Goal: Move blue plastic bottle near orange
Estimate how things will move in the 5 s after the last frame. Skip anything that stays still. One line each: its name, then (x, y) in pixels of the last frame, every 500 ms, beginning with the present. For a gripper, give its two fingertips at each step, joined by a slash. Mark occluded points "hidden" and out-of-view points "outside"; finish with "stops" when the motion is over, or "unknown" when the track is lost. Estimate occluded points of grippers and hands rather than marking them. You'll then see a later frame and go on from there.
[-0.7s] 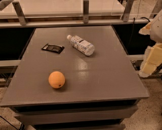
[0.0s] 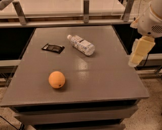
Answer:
robot gripper with yellow fingers: (132, 66)/(131, 26) (122, 53)/(124, 20) (113, 43)/(118, 15) (100, 42)/(106, 17) (90, 42)/(97, 19) (82, 44)/(89, 22) (73, 46)/(82, 25) (71, 49)/(80, 29) (71, 51)/(80, 32) (72, 52)/(81, 35) (75, 51)/(82, 39)

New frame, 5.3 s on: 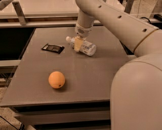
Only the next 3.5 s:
clear plastic bottle with blue-white label: (82, 46) (88, 45) (94, 44) (96, 53) (99, 63) (100, 70) (98, 72) (96, 75)
robot gripper with yellow fingers: (77, 51)/(82, 41) (83, 50)/(87, 40) (90, 50)/(94, 39) (94, 60)/(96, 47) (97, 71)/(98, 57) (99, 78)/(99, 64) (98, 81)/(96, 66) (96, 85)/(94, 67)

